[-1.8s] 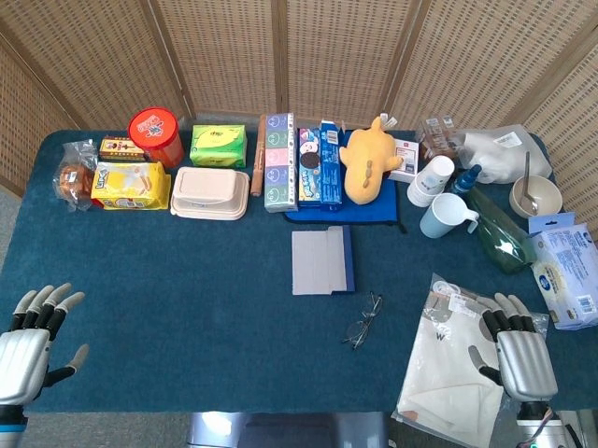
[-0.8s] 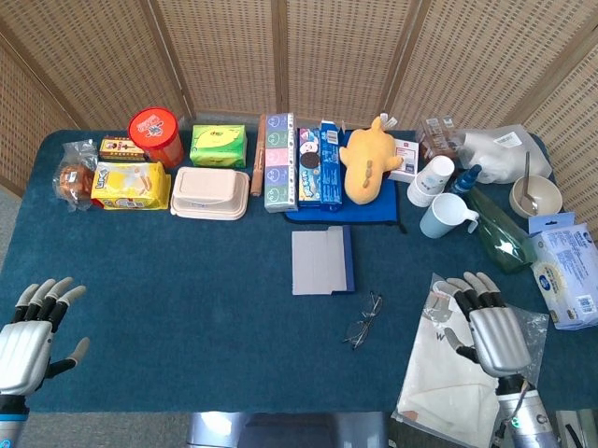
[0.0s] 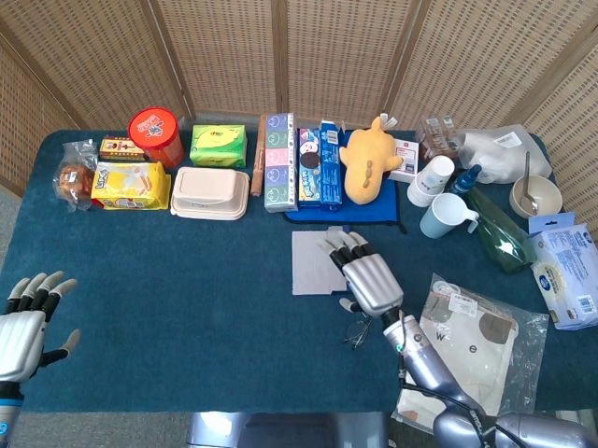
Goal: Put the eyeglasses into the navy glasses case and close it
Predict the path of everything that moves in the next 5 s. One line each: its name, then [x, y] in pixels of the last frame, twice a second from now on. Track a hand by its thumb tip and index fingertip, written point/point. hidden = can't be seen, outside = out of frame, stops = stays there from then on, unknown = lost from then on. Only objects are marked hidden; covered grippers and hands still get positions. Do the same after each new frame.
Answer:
navy glasses case: [322, 260] [322, 260] [322, 260] [327, 263] [344, 269] [368, 275] stops
left robot hand: [78, 331]/[76, 282] [74, 331]/[72, 282] [73, 329]/[70, 280] [75, 328]/[72, 279] [75, 328]/[72, 278] [75, 328]/[71, 278] [72, 326]/[68, 275] [68, 320]/[66, 270] stops
right robot hand: [341, 301]/[319, 241] [315, 294]/[287, 235] [332, 285]/[297, 231] [348, 282]/[314, 232] [373, 278]/[342, 229] [398, 273]/[369, 222] [393, 282]/[360, 231] [368, 317]/[349, 268] [359, 321]/[351, 284] [361, 322]/[358, 288] [364, 322]/[360, 288]

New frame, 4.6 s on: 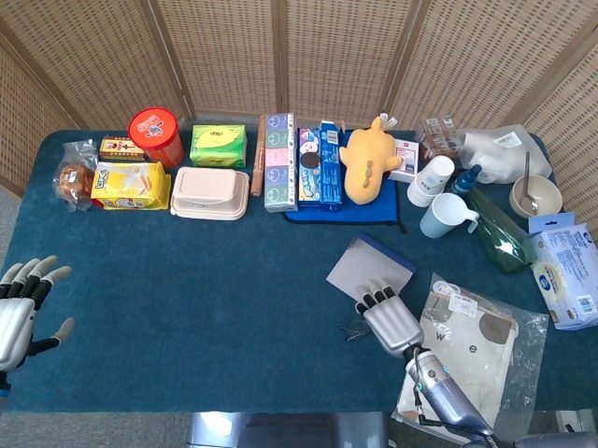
thin-framed eyeglasses: [371, 324] [371, 324] [371, 324] [370, 326] [368, 328] [368, 330] [364, 322] [362, 303] [362, 288] [365, 283] [366, 285]
left robot hand: [72, 320]/[70, 269] [68, 321]/[65, 270] [65, 320]/[61, 269] [64, 318]/[60, 267] [63, 318]/[59, 266] [61, 318]/[56, 266] [62, 318]/[55, 265] [60, 319]/[55, 265] [58, 320]/[52, 266] [55, 322]/[49, 268] [52, 323]/[46, 268]
right robot hand: [363, 322]/[360, 288] [364, 322]/[361, 288] [364, 321]/[361, 288] [361, 314]/[360, 290] [357, 311]/[358, 292] [355, 311]/[356, 293] [354, 303]/[355, 286] [358, 288]/[353, 266] [364, 278]/[354, 251] [370, 276]/[355, 243] [370, 280]/[349, 240]

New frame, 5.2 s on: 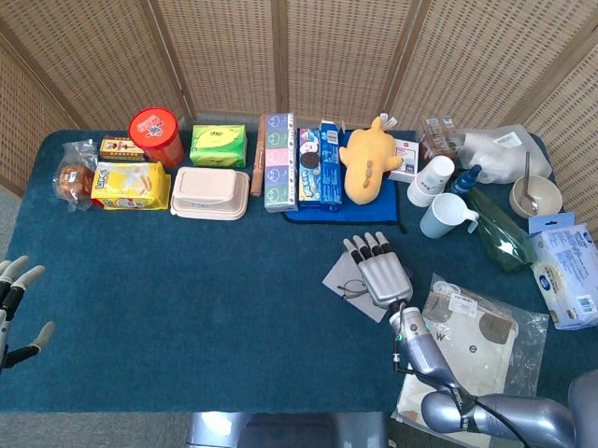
navy glasses case: [367, 278] [367, 278] [367, 278] [367, 278] [367, 278] [367, 278] [367, 278] [367, 278] [368, 282] [368, 297] [368, 319]
thin-framed eyeglasses: [366, 286] [366, 286] [369, 273] [375, 266] [378, 264] [378, 264] [378, 264] [378, 264] [378, 268] [375, 282] [368, 303]
left robot hand: [51, 324]/[44, 268] [50, 325]/[40, 268] [50, 326]/[39, 269] [48, 327]/[37, 271] [45, 329]/[34, 272] [42, 329]/[31, 273] [45, 330]/[35, 273] [48, 331]/[37, 274] [51, 330]/[42, 273] stops
right robot hand: [368, 283]/[345, 241] [353, 283]/[327, 241] [355, 269]/[330, 226] [367, 260]/[346, 215] [373, 261]/[354, 217] [369, 258]/[351, 212] [365, 262]/[350, 217] [343, 281]/[351, 226] [342, 282]/[356, 233] [339, 298]/[351, 251] [337, 323]/[344, 273]

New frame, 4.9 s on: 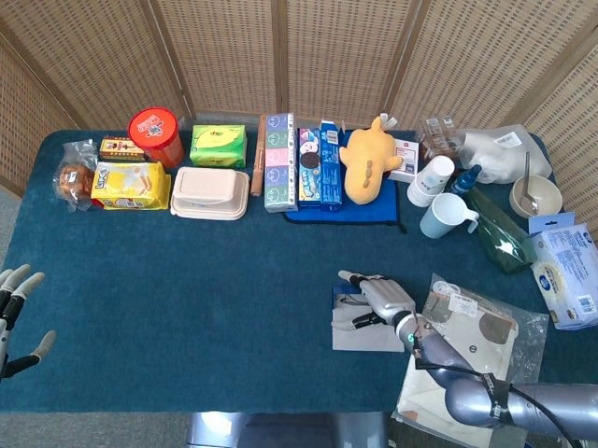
navy glasses case: [368, 318] [368, 321] [363, 331] [353, 340] [349, 352] [348, 370] [346, 383] [345, 387] stops
thin-framed eyeglasses: [368, 302] [368, 303] [366, 315] [360, 322] [352, 336] [349, 352] [346, 365] stops
left robot hand: [53, 332]/[44, 274] [53, 333]/[43, 276] [54, 334]/[44, 277] [49, 339]/[36, 281] [44, 341]/[33, 283] [48, 340]/[36, 282] [47, 341]/[34, 283] [46, 342]/[33, 284] [47, 340]/[34, 282] stops
right robot hand: [333, 324]/[339, 273] [353, 322]/[363, 273] [361, 343]/[369, 291] [350, 348]/[357, 295] [328, 361]/[329, 309] [329, 381]/[327, 325] [325, 394]/[321, 337] [319, 392]/[313, 331] [343, 390]/[328, 319] [376, 403]/[353, 334] [389, 419]/[368, 354]

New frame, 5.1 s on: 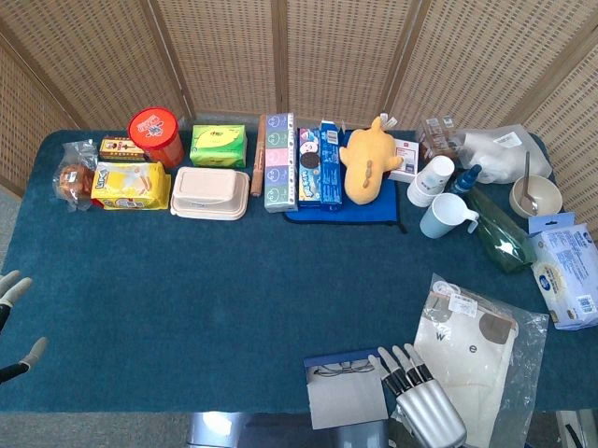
navy glasses case: [345, 388] [345, 388] [345, 388] [345, 388] [344, 387] [342, 382] [340, 375] [339, 371] [337, 367] [333, 361] [331, 356]
thin-framed eyeglasses: [344, 369] [344, 369] [344, 369] [344, 369] [343, 368] [341, 364] [339, 360] [339, 360] [337, 358] [333, 355] [332, 354]
left robot hand: [45, 339]/[31, 280] [36, 344]/[19, 286] [25, 351]/[7, 292] [18, 356]/[0, 297] [11, 359]/[0, 301] [9, 359]/[0, 301] [7, 360]/[0, 302] [10, 360]/[0, 302] stops
right robot hand: [391, 422]/[370, 357] [390, 436]/[363, 370] [379, 434]/[357, 376] [374, 432]/[348, 374] [368, 429]/[340, 370] [362, 419]/[338, 362] [357, 405]/[340, 348] [354, 399]/[340, 345] [349, 393]/[337, 347] [344, 385]/[330, 341] [338, 371]/[325, 340]

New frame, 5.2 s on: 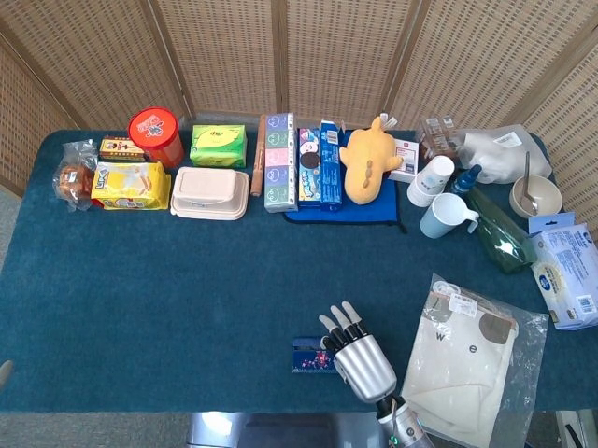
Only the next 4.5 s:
navy glasses case: [331, 355] [331, 352] [331, 352] [331, 352] [331, 352] [330, 351] [329, 339] [333, 315] [335, 308] [335, 308]
left robot hand: [11, 362]/[0, 304] [11, 363]/[0, 304] [13, 362]/[0, 304] [14, 361]/[0, 303] [14, 362]/[0, 304] [14, 363]/[0, 304] [17, 361]/[0, 302] [25, 356]/[6, 297] [32, 352]/[15, 293] [35, 350]/[18, 291]
right robot hand: [335, 363]/[323, 341] [336, 356]/[323, 332] [336, 357]/[317, 327] [336, 368]/[307, 332] [334, 369]/[304, 331] [331, 367]/[303, 330] [330, 354]/[307, 322] [336, 329]/[312, 290] [355, 313]/[332, 262] [378, 304]/[360, 249]

